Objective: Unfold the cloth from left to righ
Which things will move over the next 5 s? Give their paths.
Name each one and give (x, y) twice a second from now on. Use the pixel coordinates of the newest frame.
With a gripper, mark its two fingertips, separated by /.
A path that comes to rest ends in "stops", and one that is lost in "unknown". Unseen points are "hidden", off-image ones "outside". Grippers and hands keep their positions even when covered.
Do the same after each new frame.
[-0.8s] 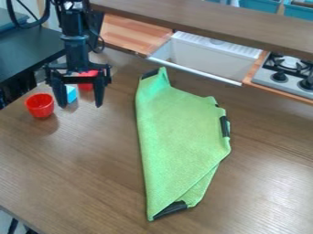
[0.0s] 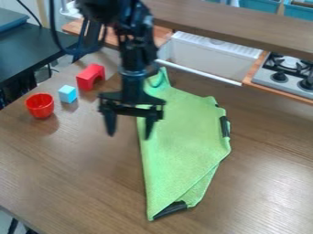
green cloth: (178, 140) (178, 140) (178, 140) (178, 140) (178, 140) (178, 140) (177, 140) (175, 141) (175, 141) (174, 141) (169, 138)
black robot gripper: (111, 136)/(146, 139) (144, 137)/(180, 139) (171, 136)/(207, 136) (188, 130)/(223, 129) (204, 125)/(239, 123) (208, 126)/(237, 125) (213, 129)/(233, 129) (219, 134)/(226, 135) (197, 128)/(202, 128) (165, 120)/(169, 120) (122, 116)/(127, 115)

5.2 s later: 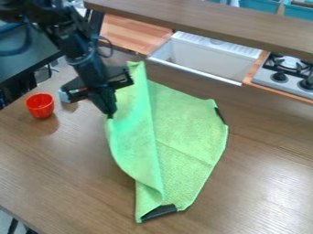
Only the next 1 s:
green cloth: (164, 136) (150, 143) (143, 146)
black robot gripper: (109, 115)/(113, 113) (81, 120)/(85, 119) (65, 122)/(69, 121)

